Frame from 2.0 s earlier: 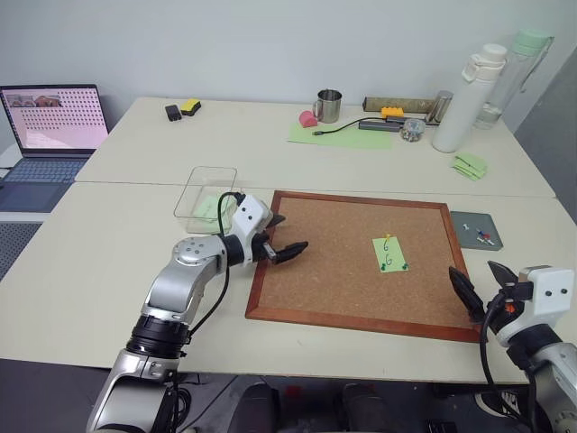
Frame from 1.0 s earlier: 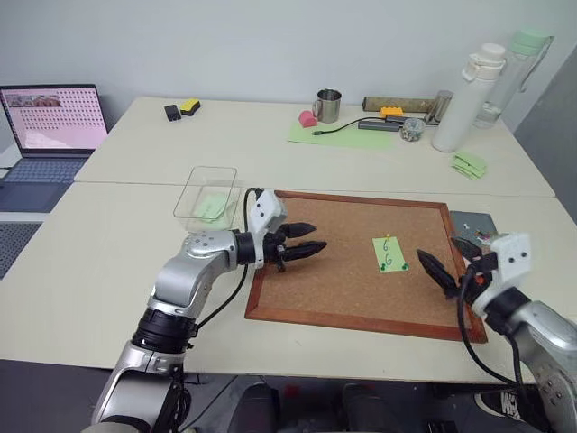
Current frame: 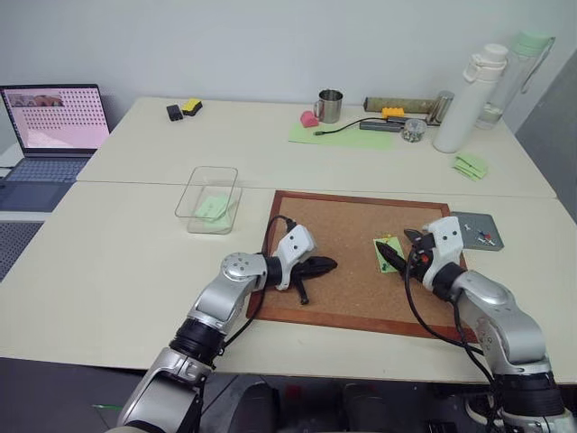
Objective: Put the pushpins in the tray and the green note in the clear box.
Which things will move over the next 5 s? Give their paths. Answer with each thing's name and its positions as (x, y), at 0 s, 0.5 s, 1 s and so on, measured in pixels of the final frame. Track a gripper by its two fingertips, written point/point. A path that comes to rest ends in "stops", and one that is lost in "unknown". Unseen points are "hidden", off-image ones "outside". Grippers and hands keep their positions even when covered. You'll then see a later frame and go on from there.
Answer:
yellow pushpin: (388, 237) (387, 237) (385, 236) (382, 235) (377, 226) (387, 226) (406, 213) hidden (458, 225) stops
right gripper: (376, 242)/(404, 230) (374, 238)/(392, 231) (375, 234)/(389, 230) (379, 235)/(383, 232) (374, 225)/(378, 222) (384, 226)/(388, 223) (403, 212)/(406, 209) (468, 229)/(472, 226) (455, 223)/(462, 214) (400, 253)/(423, 240) (384, 270)/(405, 258)

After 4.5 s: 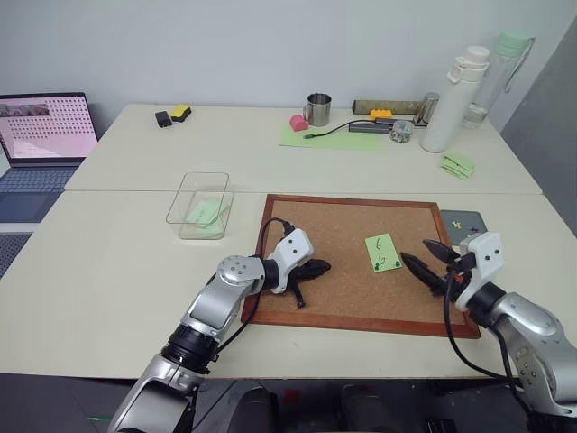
green pushpin: (397, 263) (397, 263) (397, 260) (401, 251) hidden hidden hidden (469, 226) stops
green pushpin: (376, 266) (376, 266) (376, 266) (376, 266) (376, 266) (376, 266) (375, 266) (375, 266) (375, 266) (375, 262) (377, 243)
green paper note: (383, 253) (383, 253) (382, 252) (380, 253) (380, 253) (379, 253) (379, 253) (379, 253) (379, 253) (379, 251) (380, 238)
right gripper: (400, 253)/(423, 240) (384, 270)/(405, 258) (390, 262)/(401, 255) (398, 250)/(402, 247) (455, 224)/(458, 221) (458, 228)/(463, 220) (407, 248)/(422, 237) (363, 267)/(386, 252) (365, 263)/(382, 255) (371, 261)/(375, 258) (374, 244)/(378, 240)

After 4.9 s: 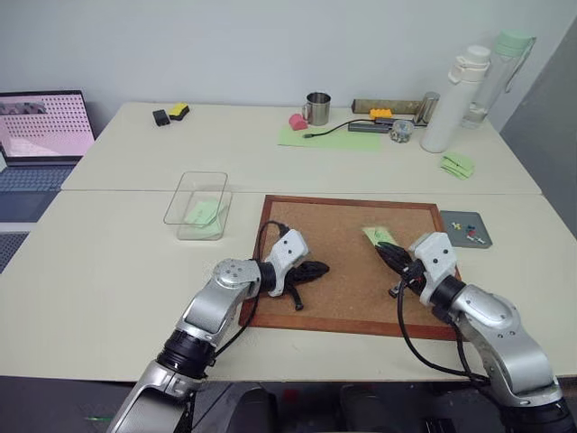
green pushpin: (379, 245) (372, 234) (363, 223) (345, 226) (344, 227) (363, 213) (403, 185) hidden (468, 211) (458, 221) (458, 228)
green paper note: (381, 240) (376, 228) (368, 216) (352, 217) (349, 211) (349, 210) (364, 221) (404, 234) (390, 232) (389, 229) (384, 226)
left gripper: (328, 266)/(329, 269) (339, 236)/(338, 240) (347, 211)/(343, 217) (359, 201)/(346, 223) (356, 206)/(349, 217) (356, 211)/(353, 215) (369, 222)/(368, 224) (404, 238)/(402, 241) (391, 236)/(389, 239) (390, 234)/(389, 236) (387, 230)/(385, 233)
right gripper: (375, 246)/(380, 242) (369, 235)/(373, 231) (360, 224)/(363, 219) (343, 229)/(345, 224) (340, 229)/(344, 224) (359, 214)/(363, 209) (415, 191)/(420, 186) (472, 216)/(475, 214) (466, 211)/(470, 209) (455, 220)/(458, 216) (453, 226)/(460, 224)

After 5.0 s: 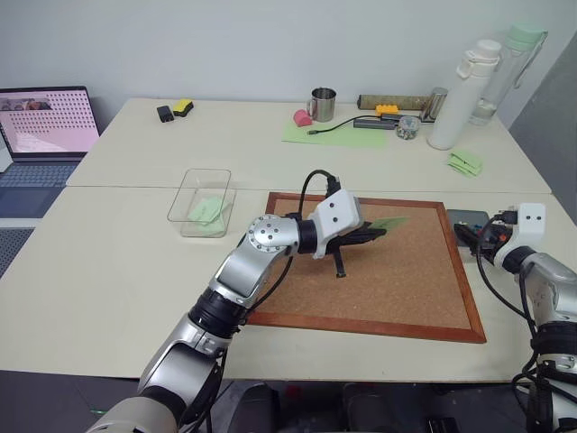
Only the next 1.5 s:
green paper note: (384, 226) (376, 205) (301, 204) (225, 204)
left gripper: (387, 230)/(385, 233) (379, 210)/(377, 213) (293, 200)/(300, 198) (208, 190)/(224, 183)
right gripper: (453, 226)/(460, 224) (457, 203)/(492, 198) (409, 225)/(438, 208) (361, 247)/(383, 217)

